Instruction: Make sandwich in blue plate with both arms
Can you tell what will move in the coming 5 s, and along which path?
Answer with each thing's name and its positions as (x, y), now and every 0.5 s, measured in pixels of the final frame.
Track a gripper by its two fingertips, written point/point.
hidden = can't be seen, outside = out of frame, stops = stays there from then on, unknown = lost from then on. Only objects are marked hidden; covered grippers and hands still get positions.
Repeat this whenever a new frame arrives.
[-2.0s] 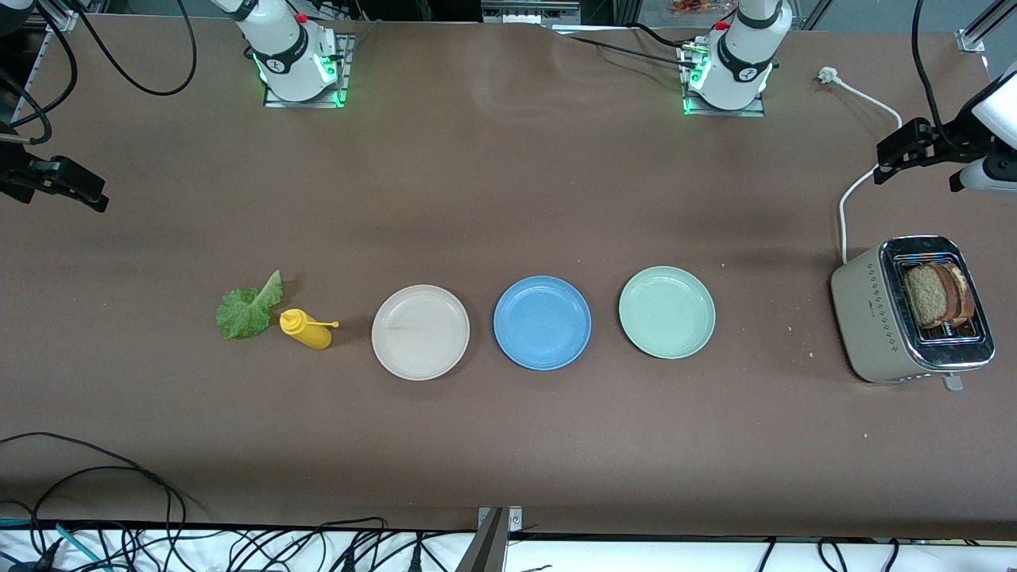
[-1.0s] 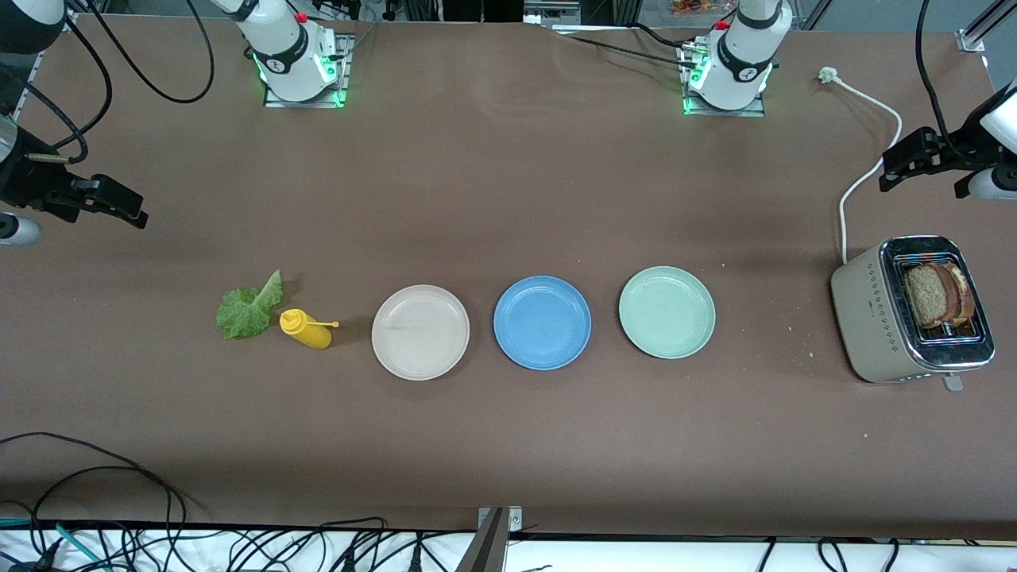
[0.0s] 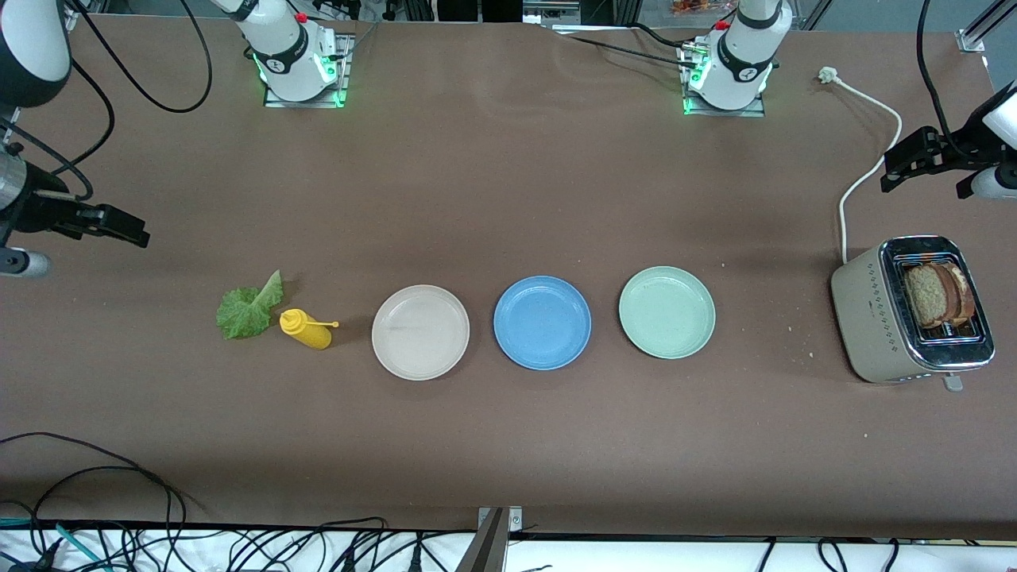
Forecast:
robot's right gripper: (83, 233)/(142, 241) (85, 238)/(145, 245) (86, 238)/(146, 245) (89, 238)/(149, 244) (89, 238)/(149, 244) (90, 238)/(149, 244) (90, 238)/(150, 244) (94, 238)/(153, 245) (99, 238)/(159, 243) stops

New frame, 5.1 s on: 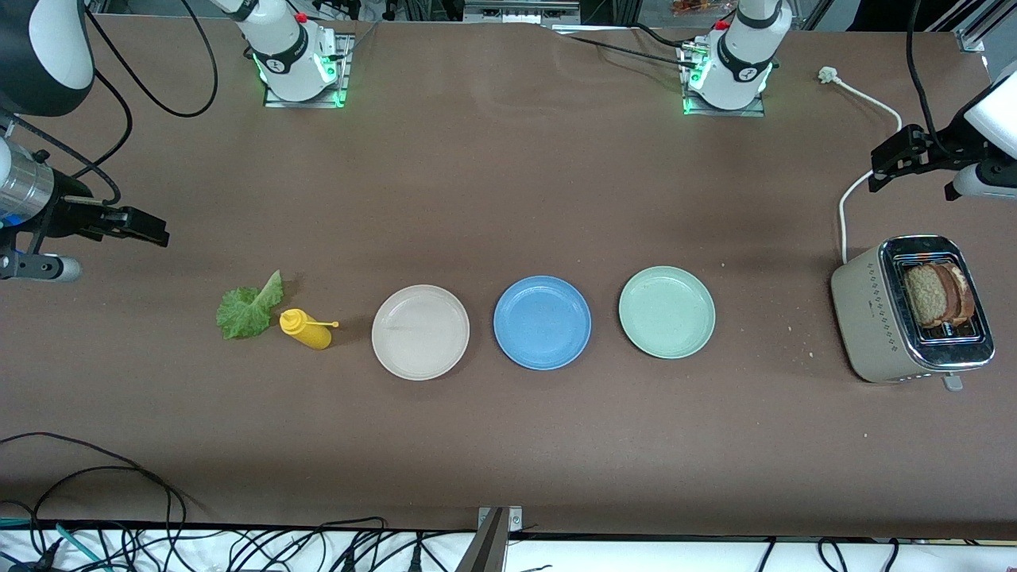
robot's left gripper: (874, 185)/(945, 193) (874, 185)/(945, 193) (874, 185)/(945, 193) (878, 204)/(949, 211) (886, 208)/(958, 214) (899, 221)/(968, 224) (942, 259)/(1008, 256) (922, 275)/(980, 270) (900, 283)/(953, 278) (908, 282)/(961, 280) (914, 287)/(965, 286)

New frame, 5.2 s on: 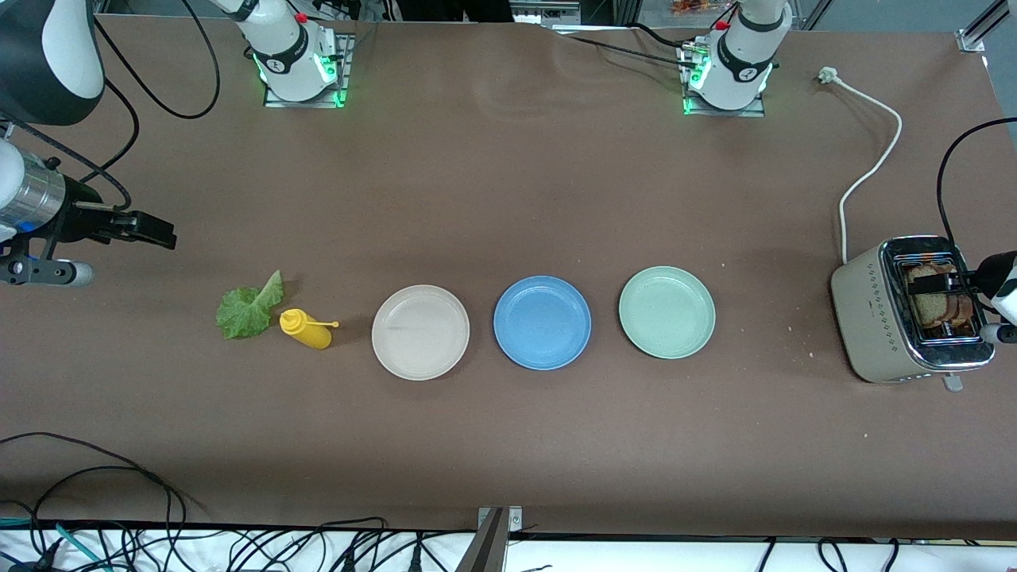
slice of brown bread: (925, 296) (925, 296) (925, 296) (925, 296) (923, 296) (919, 296) (919, 296) (926, 293) (936, 284) (945, 275) (878, 277)
robot's left gripper: (913, 288)/(964, 287) (911, 289)/(962, 288) (909, 290)/(960, 289) (907, 290)/(958, 288) (903, 291)/(952, 289) (910, 291)/(935, 290) (919, 291)/(926, 291) (948, 284)/(953, 284) (983, 250)/(989, 250) (991, 245)/(997, 245) (902, 258)/(908, 259)

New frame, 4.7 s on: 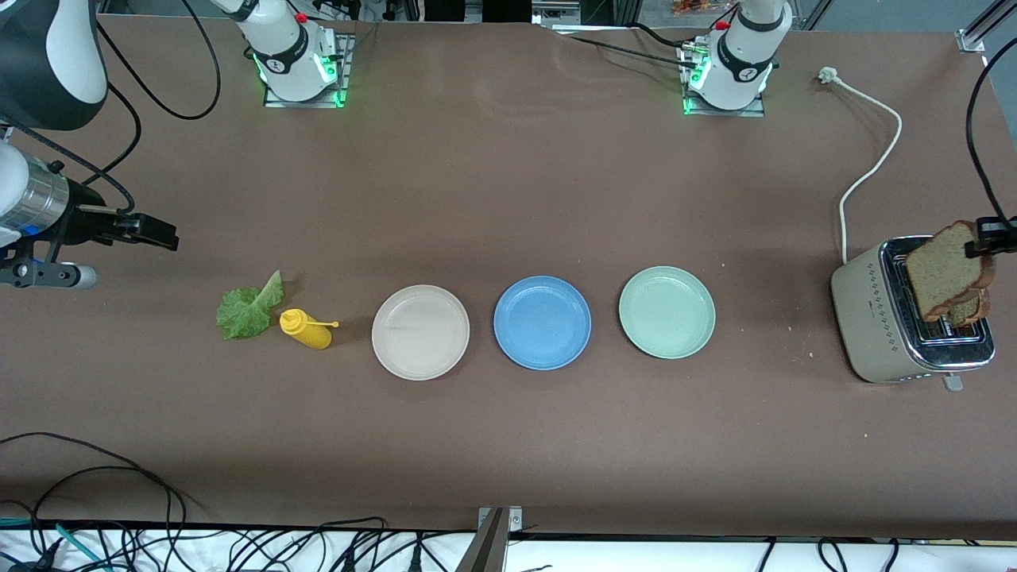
slice of brown bread: (949, 272) (836, 281) (708, 302) (612, 306) (546, 309) (529, 312) (529, 315) (537, 325) (544, 330) stops
robot's left gripper: (968, 250)/(974, 251) (850, 261)/(856, 262) (723, 287)/(727, 287) (608, 299)/(612, 299) (549, 294)/(553, 294) (534, 298)/(537, 298) (532, 301)/(536, 301) (550, 319)/(560, 319) (560, 331)/(596, 331) (605, 343)/(646, 341) (702, 321)/(746, 316)
robot's right gripper: (114, 240)/(172, 244) (114, 240)/(172, 245) (114, 240)/(172, 245) (114, 241)/(173, 245) (113, 241)/(172, 246) (114, 241)/(173, 246) (114, 241)/(173, 246) (114, 241)/(173, 246) (114, 241)/(173, 246) (114, 244)/(172, 248) (93, 242)/(152, 250)

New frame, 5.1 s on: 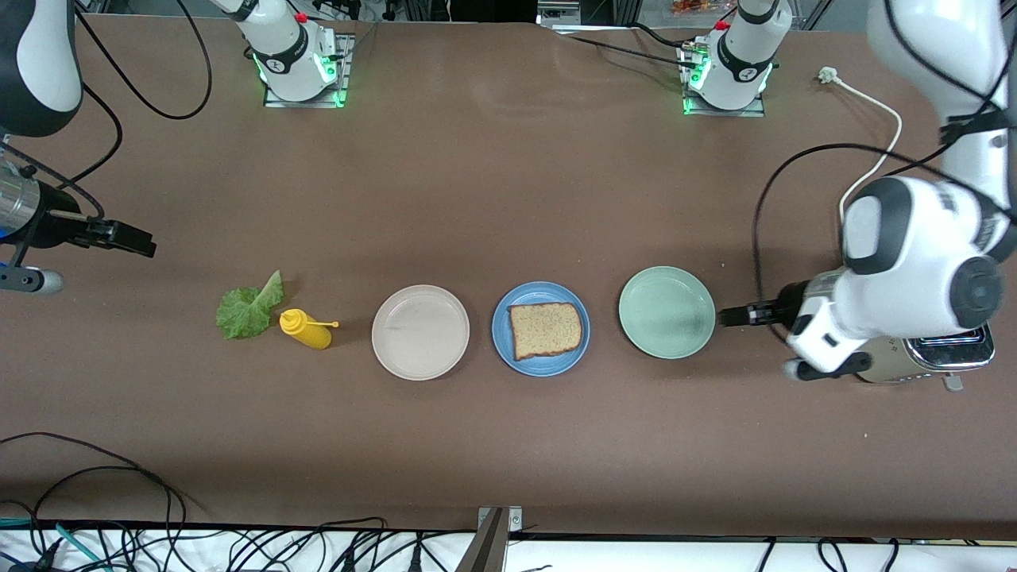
green lettuce leaf: (248, 308) (248, 308) (248, 308) (248, 308) (248, 308) (248, 308) (247, 308) (244, 309) (238, 311) (224, 322) (260, 333)
robot's left gripper: (718, 317)/(762, 312) (807, 275)/(863, 275) (842, 214)/(903, 219) (871, 191)/(939, 195) (877, 187)/(949, 189) (888, 188)/(959, 188) (910, 191)/(981, 188) stops
robot's right gripper: (92, 242)/(150, 251) (139, 263)/(187, 280) (180, 271)/(223, 291) (205, 269)/(243, 291) (229, 265)/(264, 289) (235, 272)/(269, 295) (241, 275)/(270, 295) (255, 282)/(263, 288) (255, 288)/(256, 289) (231, 291)/(233, 292) (262, 294)/(264, 294)

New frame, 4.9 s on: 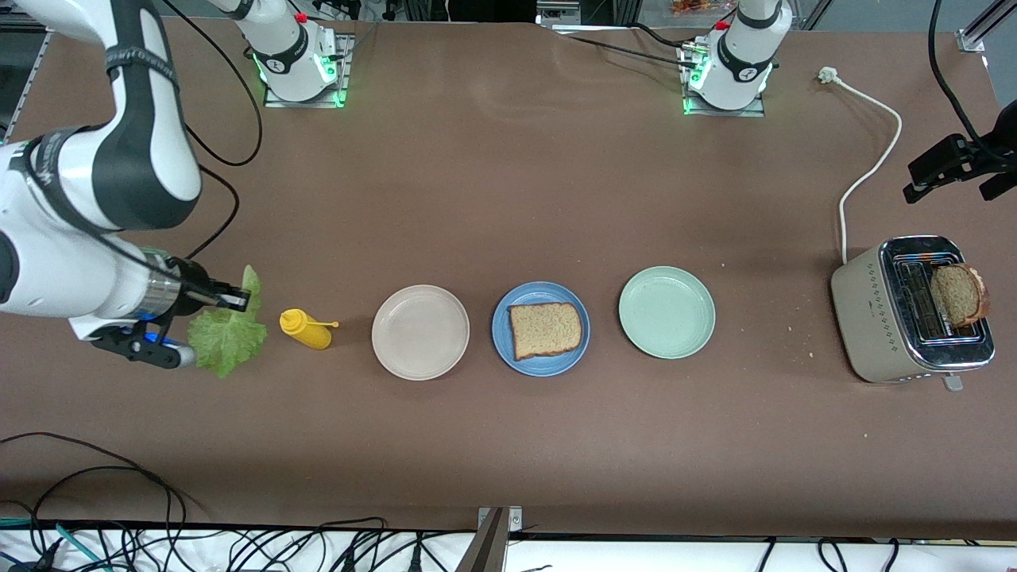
green lettuce leaf: (227, 331) (358, 339) (489, 347) (538, 350) (552, 351) stops
robot's right gripper: (242, 295)/(244, 295) (369, 307)/(371, 307) (502, 309)/(504, 308) (522, 335)/(524, 334) (527, 335)/(528, 334) (524, 336)/(524, 335) (519, 338)/(523, 326) (502, 338)/(519, 299) (391, 344)/(426, 303) (243, 341)/(296, 314) (152, 318)/(212, 313)

